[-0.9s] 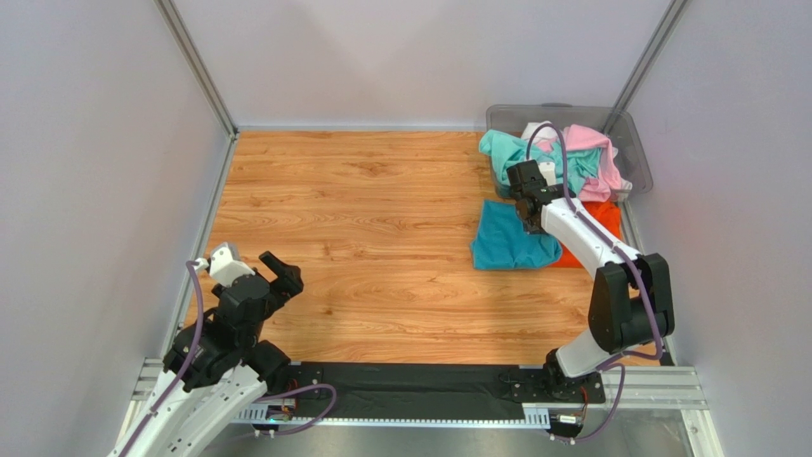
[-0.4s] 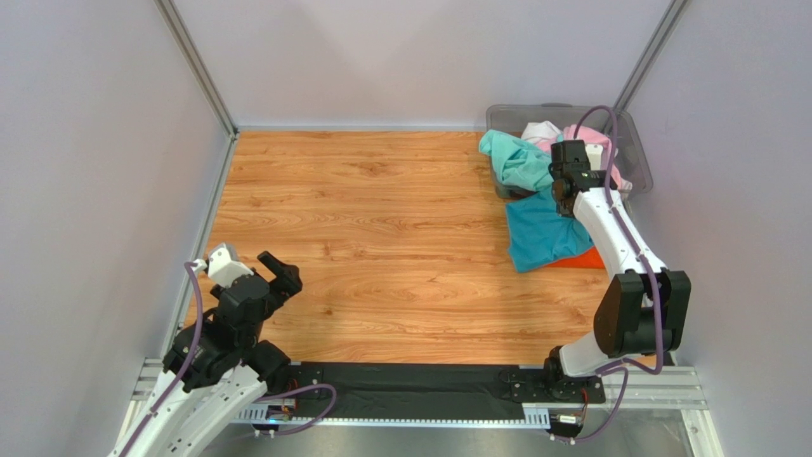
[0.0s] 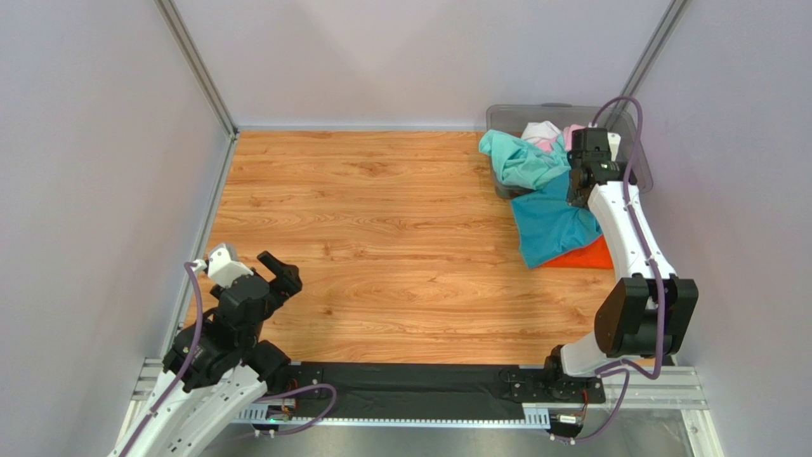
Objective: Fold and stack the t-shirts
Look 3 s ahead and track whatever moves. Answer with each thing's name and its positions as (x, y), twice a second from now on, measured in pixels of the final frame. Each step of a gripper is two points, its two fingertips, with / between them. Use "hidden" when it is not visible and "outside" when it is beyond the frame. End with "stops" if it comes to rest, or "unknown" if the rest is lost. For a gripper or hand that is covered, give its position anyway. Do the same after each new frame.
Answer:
folded teal t-shirt: (557, 225) (562, 227) (571, 230) stops
robot's left gripper: (264, 286)/(295, 266) (264, 286)/(295, 266) (264, 286)/(295, 266) (265, 286)/(295, 266) (274, 285)/(306, 266) (274, 284)/(306, 265) (280, 280)/(312, 265)
robot's right gripper: (589, 206)/(590, 206) (599, 214)/(600, 215) (612, 227)/(612, 227) (607, 221)/(631, 232) (597, 202)/(632, 227) (526, 264)/(558, 283) (527, 257)/(558, 275)

